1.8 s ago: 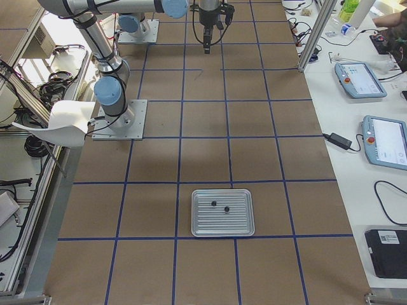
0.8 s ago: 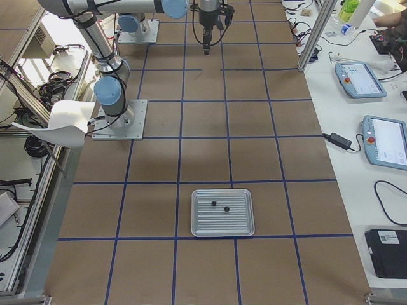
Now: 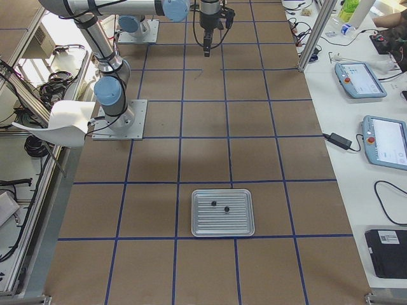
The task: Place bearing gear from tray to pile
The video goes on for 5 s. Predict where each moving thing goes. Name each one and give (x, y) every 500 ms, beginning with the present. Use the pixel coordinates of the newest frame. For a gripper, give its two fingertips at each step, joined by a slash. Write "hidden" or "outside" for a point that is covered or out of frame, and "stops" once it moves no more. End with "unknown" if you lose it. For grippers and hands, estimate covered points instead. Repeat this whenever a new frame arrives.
robot's right gripper: (209, 43)/(207, 56) (213, 56)/(209, 70) (215, 85)/(213, 101) (217, 124)/(215, 142) (220, 161)/(219, 180) (227, 185)/(227, 205) (229, 192)/(228, 212) (229, 197)/(229, 215) (229, 201)/(228, 213) (228, 202)/(228, 212) (227, 205)/(227, 210)

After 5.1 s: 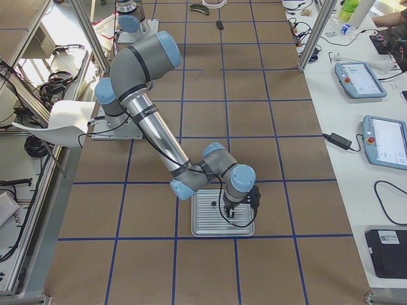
small black bearing gear: (227, 209) (232, 173) (237, 137) (242, 101) (237, 76) (230, 60) (220, 60) (214, 60) (214, 60) hidden hidden
robot's left gripper: outside outside outside outside outside outside outside outside/(218, 6) (220, 11)/(222, 19) (216, 28)/(218, 37) (215, 47)/(218, 56)
robot's right gripper: (227, 205)/(227, 210) (225, 194)/(225, 199) (235, 141)/(235, 145) (242, 97)/(241, 101) (240, 69)/(238, 72) (233, 56)/(231, 59) (221, 57)/(220, 59) (214, 57)/(213, 60) (220, 54)/(217, 64) (232, 68)/(231, 80) (233, 95)/(235, 109)

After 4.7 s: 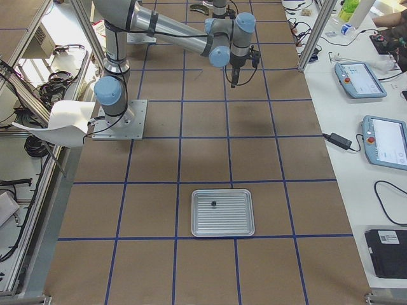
small black bearing gear: hidden hidden (214, 60) (214, 61) hidden hidden hidden hidden hidden (206, 25) (206, 25)
small black bearing gear: (214, 203) (214, 203) (214, 203) (214, 203) (214, 203) (214, 203) (214, 203) (214, 203) (215, 203) (215, 203) (224, 161)
robot's left gripper: (215, 35)/(217, 43) (215, 50)/(218, 59) (213, 54)/(215, 63) (213, 57)/(214, 64) (217, 56)/(217, 59) (222, 41)/(223, 44) (213, 26)/(213, 29) (208, 20)/(207, 22) (207, 18)/(206, 23) (212, 13)/(212, 21) (214, 6)/(215, 15)
robot's right gripper: (233, 75)/(233, 87) (232, 105)/(234, 119) (220, 139)/(224, 157) (217, 171)/(220, 190) (216, 189)/(220, 208) (216, 194)/(218, 210) (215, 197)/(217, 210) (214, 198)/(215, 210) (214, 201)/(215, 207) (213, 198)/(213, 202) (222, 160)/(222, 165)

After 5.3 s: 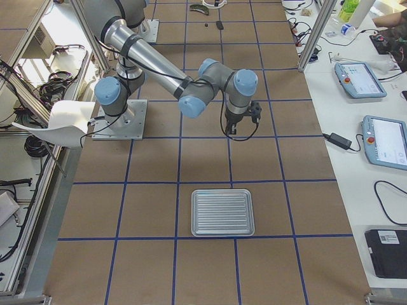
small black bearing gear: (230, 133) (225, 98) (220, 74) (213, 69) (206, 63) (205, 63) hidden hidden hidden hidden hidden
robot's left gripper: outside/(215, 7) outside outside outside outside outside (210, 14)/(211, 22) (208, 38)/(209, 47) (206, 52)/(208, 61) (205, 57)/(206, 66) (206, 60)/(206, 65)
robot's right gripper: (228, 128)/(228, 133) (228, 90)/(227, 93) (221, 69)/(220, 72) (212, 61)/(210, 64) (207, 58)/(206, 61) (216, 54)/(212, 63) (225, 62)/(222, 73) (215, 65)/(212, 77) (205, 57)/(202, 70) (207, 51)/(205, 63) (207, 51)/(205, 63)

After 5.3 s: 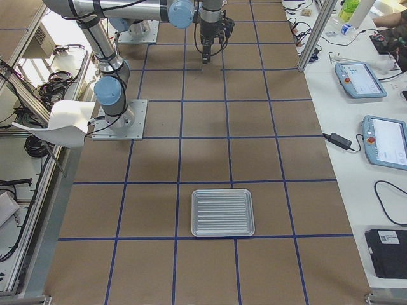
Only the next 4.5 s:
robot's left gripper: (208, 59)/(208, 62) (216, 42)/(215, 45) (212, 23)/(211, 26) (207, 19)/(207, 21) (208, 13)/(208, 20) outside/(213, 3) outside outside outside outside

